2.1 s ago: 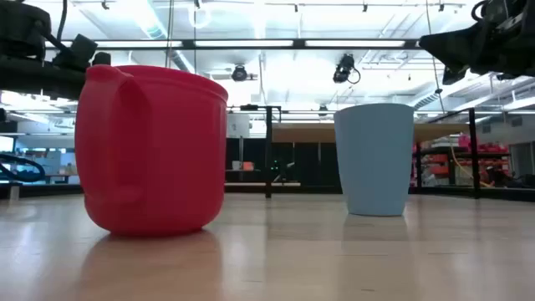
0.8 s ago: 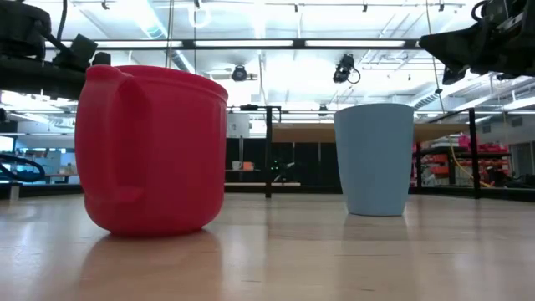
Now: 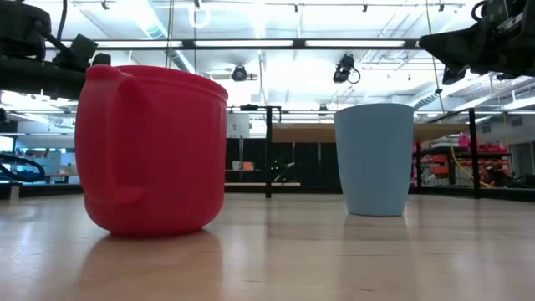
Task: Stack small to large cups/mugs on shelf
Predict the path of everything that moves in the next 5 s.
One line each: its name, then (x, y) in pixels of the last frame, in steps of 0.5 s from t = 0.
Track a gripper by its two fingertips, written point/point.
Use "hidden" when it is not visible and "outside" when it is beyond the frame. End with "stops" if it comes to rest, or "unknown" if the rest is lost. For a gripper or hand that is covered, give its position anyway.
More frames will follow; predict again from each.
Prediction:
red mug: (153, 150) (153, 150) (153, 150) (153, 150) (153, 150) (153, 150) (153, 150) (153, 150) (153, 150) (153, 150) (189, 152)
robot's left gripper: (144, 96)/(145, 96) (144, 97)/(144, 96) (144, 96)/(144, 94) (148, 89)/(148, 86) (141, 35)/(140, 32) outside (137, 11)/(137, 8) (46, 54)/(47, 50) (9, 119)/(9, 113) (56, 149)/(57, 143) (121, 126)/(122, 118)
robot's right gripper: (420, 42)/(419, 42) (420, 42)/(419, 42) (420, 40)/(419, 42) (430, 7)/(429, 9) outside outside outside outside outside (268, 54)/(270, 57) (277, 60)/(278, 63)

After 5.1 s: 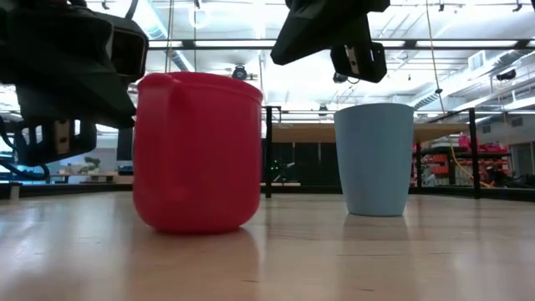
red mug: (198, 152) (204, 153) (205, 153) (205, 153) (206, 153) (206, 153) (210, 154) (230, 128) (253, 96) (275, 63) (301, 51)
robot's left gripper: (129, 124)/(131, 116) (136, 126)/(137, 117) (137, 122)/(138, 114) (138, 121)/(138, 113) (137, 122)/(138, 113) (138, 122)/(139, 113) (138, 123)/(138, 115) (137, 123)/(138, 115) (138, 123)/(139, 115) (141, 120)/(141, 116) (141, 118)/(142, 114)
robot's right gripper: (277, 61)/(278, 63) (255, 11)/(257, 18) outside (247, 6)/(254, 24) (250, 88)/(257, 100) (246, 112)/(254, 121) (244, 116)/(251, 123) (253, 129)/(260, 135) (256, 139)/(258, 141) (273, 87)/(273, 88) (299, 42)/(300, 42)

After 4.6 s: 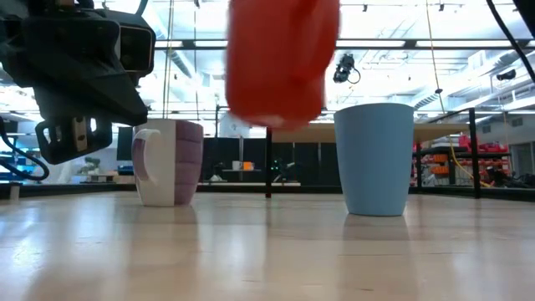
red mug: (280, 57) (306, 49) (332, 42) (390, 68) (417, 94) (411, 104) (407, 107) stops
robot's left gripper: (141, 120)/(141, 116) (141, 117)/(141, 114) (143, 115)/(143, 111) (152, 116)/(152, 112) (177, 121)/(178, 118) (177, 119)/(178, 118) (184, 121)/(184, 119) (184, 121)/(184, 119) (183, 123)/(185, 118) (184, 123)/(185, 117) (196, 127)/(198, 122)
robot's right gripper: (286, 69)/(286, 70) (304, 42)/(304, 43) (343, 41)/(343, 42) (402, 69)/(402, 69) (423, 91)/(423, 91) (415, 100)/(415, 100) (412, 100)/(413, 100) (408, 102)/(412, 102) (405, 90)/(411, 90) (398, 52)/(400, 52) (392, 75)/(393, 75)

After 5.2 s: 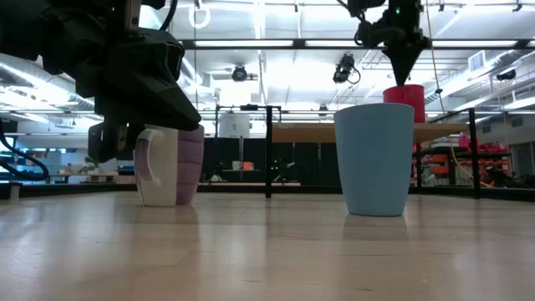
robot's left gripper: (194, 126)/(196, 122) (195, 126)/(196, 121) (195, 126)/(196, 123) (193, 123)/(194, 120) (187, 121)/(188, 118) (187, 122)/(188, 117) stops
robot's right gripper: (400, 85)/(400, 85) (402, 87)/(402, 87) (399, 83)/(399, 83) (403, 86)/(404, 86) (400, 83)/(400, 83) (403, 85)/(403, 85) (401, 85)/(401, 85) (401, 88)/(401, 88) (402, 89)/(402, 89) (402, 89)/(402, 89) (389, 63)/(390, 64)

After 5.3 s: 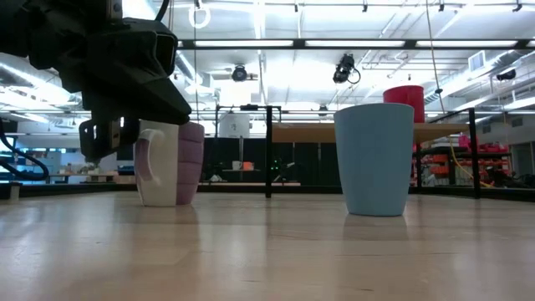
light blue cup: (374, 159) (374, 159) (374, 159) (374, 159) (374, 159) (374, 159) (374, 159) (372, 158) (371, 158) (361, 126) (347, 87)
robot's right gripper: outside outside outside (466, 4)/(470, 8) (410, 22)/(417, 30) (390, 78)/(395, 82) (375, 94)/(380, 98) (385, 125)/(390, 128) (382, 128)/(385, 130) (378, 123)/(378, 123) (366, 58)/(366, 58)

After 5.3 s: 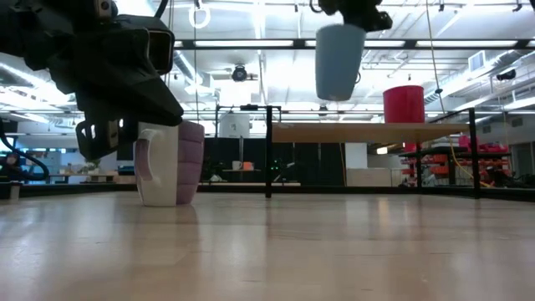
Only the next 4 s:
light blue cup: (339, 63) (348, 90) (358, 100) stops
robot's left gripper: (176, 121)/(177, 116) (182, 122)/(182, 117) (200, 125)/(201, 122) (203, 125)/(204, 122) (203, 126)/(204, 121) (202, 126)/(204, 121) (202, 127)/(204, 120) (207, 105)/(208, 97) outside
robot's right gripper: (349, 50)/(349, 50) (357, 75)/(357, 75) (367, 83)/(367, 83) (368, 86)/(368, 86) (364, 91)/(364, 91) (363, 91)/(365, 92) (356, 76)/(359, 78) (347, 17)/(351, 22) outside

